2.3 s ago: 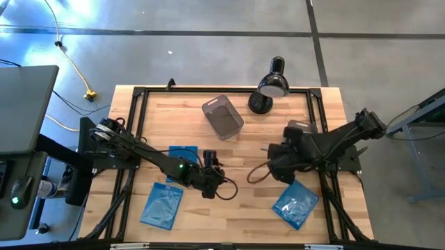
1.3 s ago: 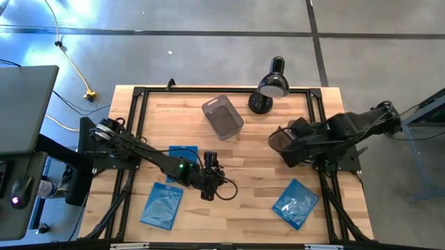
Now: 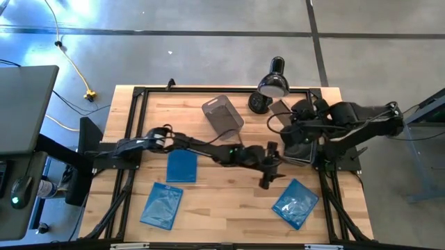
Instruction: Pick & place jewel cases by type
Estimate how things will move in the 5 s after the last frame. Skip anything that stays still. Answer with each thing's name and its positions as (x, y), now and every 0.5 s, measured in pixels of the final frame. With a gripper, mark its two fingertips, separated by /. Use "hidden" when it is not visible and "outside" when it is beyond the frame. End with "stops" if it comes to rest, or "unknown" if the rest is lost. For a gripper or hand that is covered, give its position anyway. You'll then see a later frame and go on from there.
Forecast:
gray plastic bin: (300, 143) (300, 143) (297, 144) (286, 139) (274, 136) (266, 137) (265, 138) (267, 139) stops
clear dark jewel case: (284, 115) (283, 110) (283, 110) (280, 118) (275, 127) (269, 134) (265, 139) (266, 141) (271, 141) stops
robot's left gripper: (289, 162)/(286, 174) (289, 148)/(288, 160) (287, 153)/(285, 164) (277, 156)/(276, 160) (271, 158)/(271, 161) (266, 157)/(265, 159) (240, 151)/(239, 153) (216, 152)/(216, 156) (206, 156)/(205, 160) (206, 152)/(206, 156) (205, 152)/(204, 155)
robot's right gripper: (290, 117)/(290, 116) (292, 110)/(292, 110) (291, 111)/(292, 110) (291, 120)/(291, 119) (294, 129)/(294, 129) (290, 130)/(291, 130) (279, 136)/(280, 135) (277, 135)/(278, 134) (269, 138)/(270, 137) (274, 131)/(277, 124) (271, 120)/(275, 112)

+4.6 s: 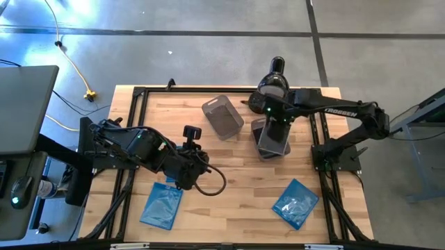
blue plastic disc sleeve: (182, 164) (182, 164) (182, 164) (182, 164) (182, 164) (183, 165) (184, 167) (186, 169) (187, 176) (187, 182) (187, 188)
blue plastic disc sleeve: (161, 206) (161, 206) (161, 206) (161, 206) (161, 206) (161, 206) (161, 207) (161, 208) (159, 213) (157, 218) (155, 222)
robot's left gripper: (206, 153)/(206, 156) (202, 151)/(202, 154) (183, 145)/(183, 149) (163, 153)/(164, 156) (153, 151)/(154, 153) (159, 158)/(162, 164) (183, 169)/(185, 178) (187, 178)/(188, 187) (187, 198)/(185, 208) (184, 193)/(183, 203) (167, 176)/(174, 183)
robot's right gripper: (274, 125)/(277, 118) (274, 123)/(279, 115) (264, 155)/(267, 148) (227, 178)/(228, 170) (208, 177)/(209, 169) (198, 173)/(197, 166) (193, 142)/(194, 135) (193, 143)/(194, 136) (202, 165)/(200, 158) (202, 182)/(199, 176) (204, 186)/(200, 180)

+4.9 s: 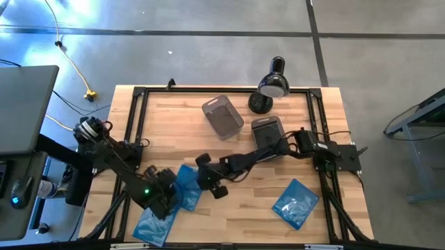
blue plastic disc sleeve: (186, 187) (189, 190) (193, 190) (197, 191) (200, 191) (202, 192) (207, 194) (206, 192) (209, 193) (209, 193) (206, 189)
robot's left gripper: (169, 178)/(175, 185) (172, 177)/(178, 184) (183, 176)/(187, 183) (187, 181)/(191, 187) (187, 181)/(191, 187) (191, 182)/(195, 188) (194, 186)/(197, 192) (188, 184)/(193, 189) (195, 189)/(199, 193) (196, 188)/(200, 194) (202, 186)/(205, 192)
robot's right gripper: (203, 185)/(200, 179) (207, 192)/(203, 186) (211, 194)/(208, 189) (211, 196)/(208, 190) (224, 203)/(223, 195) (219, 199)/(221, 192) (223, 196)/(224, 189) (228, 198)/(229, 191) (224, 197)/(225, 190) (223, 195)/(224, 188) (220, 191)/(220, 183)

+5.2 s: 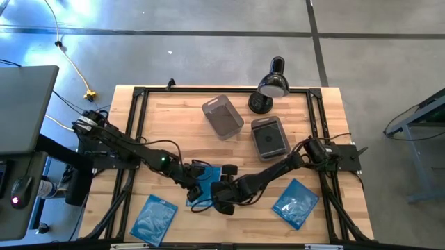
blue plastic disc sleeve: (204, 186) (206, 184) (225, 135) (213, 106) (217, 112) (220, 118) (222, 120) stops
robot's left gripper: (201, 185)/(204, 192) (203, 186)/(204, 188) (221, 142)/(222, 144) (211, 108)/(214, 110) (213, 112)/(215, 113) (217, 119)/(221, 119) (221, 119)/(227, 118) (216, 131)/(221, 131) (201, 162)/(202, 168) (164, 181)/(164, 189) (157, 211)/(156, 219)
robot's right gripper: (218, 190)/(219, 183) (226, 191)/(226, 184) (245, 174)/(246, 167) (247, 175)/(249, 167) (247, 176)/(249, 168) (250, 185)/(252, 178) (252, 189)/(253, 181) (252, 190)/(253, 182) (255, 198)/(256, 190) (223, 191)/(223, 184) (219, 175)/(219, 168)

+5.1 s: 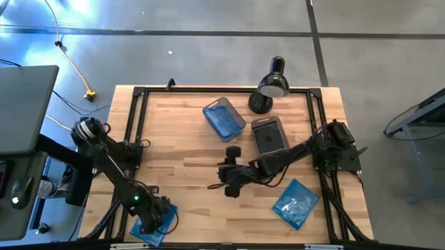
blue plastic disc sleeve: (154, 221) (168, 204) (183, 188) (195, 175) (195, 175) (195, 175) (195, 175) (195, 175) (196, 176) (201, 179) (207, 180)
robot's left gripper: (157, 210)/(156, 218) (185, 180)/(183, 187) (194, 157)/(197, 164) (171, 150)/(173, 157) (180, 162)/(183, 168) (180, 161)/(183, 167) (179, 162)/(183, 167) (182, 164)/(186, 169) (181, 167)/(185, 172) (190, 174)/(193, 179) (192, 177)/(195, 181)
robot's right gripper: (217, 173)/(218, 166) (213, 175)/(212, 168) (221, 180)/(221, 173) (214, 182)/(215, 175) (215, 186)/(215, 179) (213, 185)/(214, 178) (216, 181)/(217, 175) (213, 182)/(215, 175) (213, 184)/(214, 178) stops

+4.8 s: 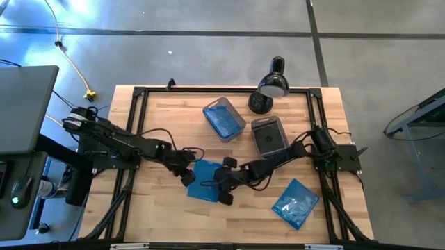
blue plastic disc sleeve: (206, 181) (209, 179) (210, 178) (211, 178) (211, 175) (211, 173) (210, 175) (223, 158) (224, 122) (224, 120) (219, 120)
robot's left gripper: (193, 175)/(196, 179) (188, 179)/(192, 184) (193, 180)/(196, 184) (199, 178)/(202, 181) (201, 177)/(204, 180) (212, 178)/(213, 181) (209, 179)/(209, 180) (221, 165)/(221, 165) (219, 122)/(219, 123) (212, 111)/(212, 112) (217, 113)/(215, 115)
robot's right gripper: (214, 186)/(215, 179) (223, 182)/(224, 174) (228, 184)/(229, 177) (226, 186)/(226, 179) (226, 188)/(226, 181) (225, 189)/(225, 183) (230, 195)/(229, 188) (240, 197)/(239, 188) (242, 197)/(242, 188) (242, 192)/(242, 184) (242, 188)/(242, 180)

